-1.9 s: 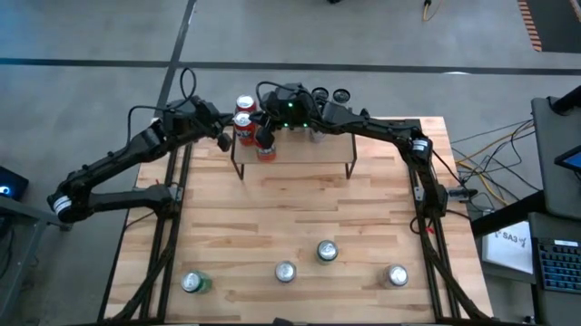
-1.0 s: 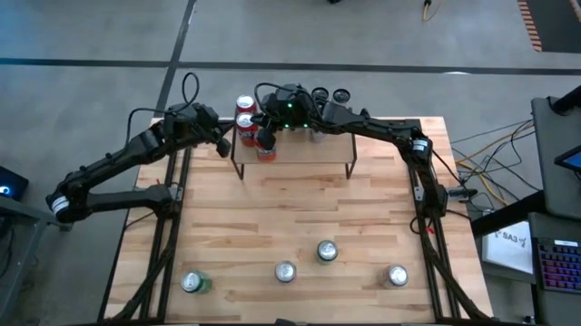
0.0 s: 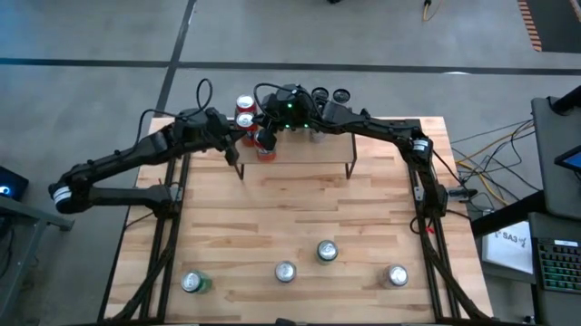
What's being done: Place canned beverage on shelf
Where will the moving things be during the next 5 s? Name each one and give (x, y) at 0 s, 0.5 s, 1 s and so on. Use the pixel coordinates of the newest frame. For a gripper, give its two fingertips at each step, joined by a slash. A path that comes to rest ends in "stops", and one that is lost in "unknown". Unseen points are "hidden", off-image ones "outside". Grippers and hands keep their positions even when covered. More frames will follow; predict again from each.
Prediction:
robot's left gripper: (247, 132)/(247, 132) (244, 127)/(244, 127) (238, 119)/(238, 119) (241, 121)/(241, 121) (242, 123)/(242, 123) (241, 123)/(241, 123) (238, 119)/(238, 119) (239, 121)/(239, 121) (242, 125)/(242, 125) (239, 124)/(239, 124) (244, 140)/(244, 140)

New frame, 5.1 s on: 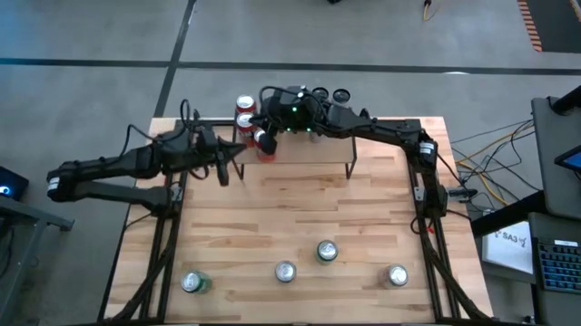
robot's left gripper: (246, 145)/(246, 145) (249, 159)/(249, 159) (249, 159)/(249, 159) (250, 156)/(250, 156) (243, 135)/(243, 135) (240, 136)/(240, 136) (240, 146)/(240, 146) (240, 140)/(240, 140) (246, 137)/(246, 137) (251, 134)/(251, 134) (242, 133)/(242, 133)
robot's right gripper: (249, 120)/(249, 120) (248, 127)/(248, 126) (248, 127)/(248, 126) (250, 122)/(250, 122) (252, 120)/(252, 120) (264, 124)/(264, 123) (273, 147)/(273, 147) (278, 152)/(278, 152) (281, 151)/(281, 151) stops

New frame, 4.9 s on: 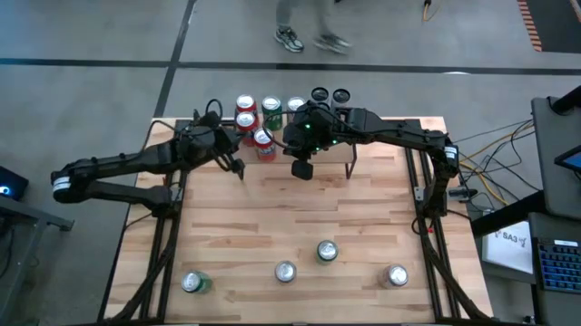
robot's left gripper: (247, 132)/(247, 132) (240, 131)/(240, 131) (243, 131)/(243, 131) (235, 124)/(235, 124) (237, 114)/(237, 114) (241, 119)/(241, 119) (241, 122)/(241, 122) (241, 121)/(241, 121) (240, 126)/(240, 126) (244, 149)/(244, 149) (244, 154)/(244, 154)
robot's right gripper: (283, 153)/(283, 153) (283, 153)/(283, 153) (283, 153)/(283, 153) (279, 152)/(279, 152) (264, 117)/(264, 117) (254, 112)/(254, 112) (254, 115)/(254, 115) (255, 115)/(255, 114) (263, 127)/(263, 126) (282, 138)/(282, 138) (276, 139)/(276, 139)

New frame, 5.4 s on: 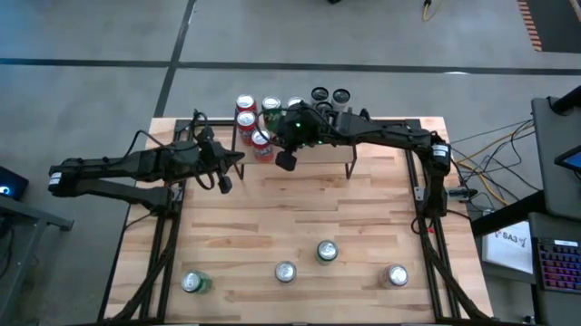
red soda can: (262, 146) (260, 146) (258, 146) (257, 146) (257, 146) (256, 146) (254, 146) (252, 146) stops
robot's left gripper: (244, 154)/(244, 154) (245, 154)/(245, 154) (245, 155)/(245, 155) (240, 154)/(240, 154) (235, 150)/(235, 150) (226, 153)/(226, 153) (221, 152)/(221, 152) (222, 152)/(222, 152) (222, 152)/(222, 152) (222, 152)/(222, 152) (226, 160)/(226, 160)
robot's right gripper: (272, 140)/(272, 139) (270, 141)/(270, 141) (265, 145)/(265, 144) (267, 141)/(267, 141) (266, 143)/(266, 143) (269, 138)/(269, 138) (264, 144)/(264, 144) stops

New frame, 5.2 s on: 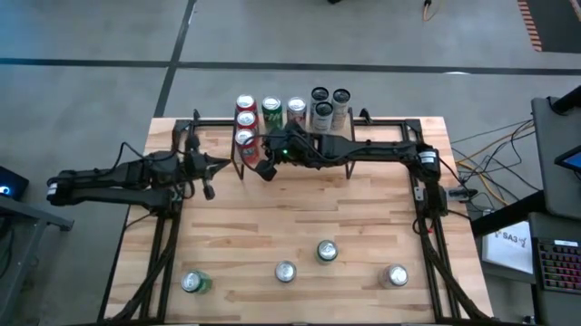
robot's left gripper: (231, 161)/(231, 161) (236, 156)/(236, 156) (237, 152)/(237, 152) (239, 148)/(239, 148) (239, 148)/(239, 148) (230, 145)/(230, 145) (225, 144)/(225, 144) stops
robot's right gripper: (262, 145)/(262, 145) (261, 148)/(261, 148) (260, 151)/(260, 151) (260, 152)/(260, 151) (260, 152)/(260, 151) (266, 131)/(266, 130) (263, 115)/(264, 115) (260, 115)/(260, 115) stops

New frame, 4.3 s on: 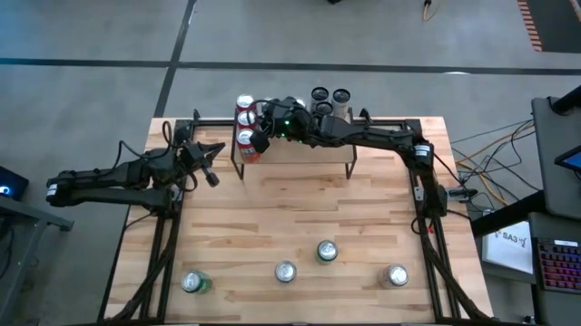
robot's left gripper: (225, 144)/(225, 144) (225, 144)/(225, 144) (225, 144)/(225, 144) (225, 144)/(225, 144) (225, 144)/(225, 144) (226, 144)/(226, 144) (226, 144)/(226, 144) (226, 144)/(226, 144) (231, 153)/(231, 153) (237, 172)/(237, 172) (245, 190)/(245, 190)
robot's right gripper: (256, 117)/(256, 117) (257, 117)/(257, 117) (255, 116)/(255, 116) (253, 119)/(253, 119) (253, 119)/(253, 119) (249, 123)/(249, 123) (256, 140)/(256, 140) (271, 177)/(271, 177) (291, 201)/(291, 201) (302, 212)/(302, 212) (316, 221)/(316, 221)

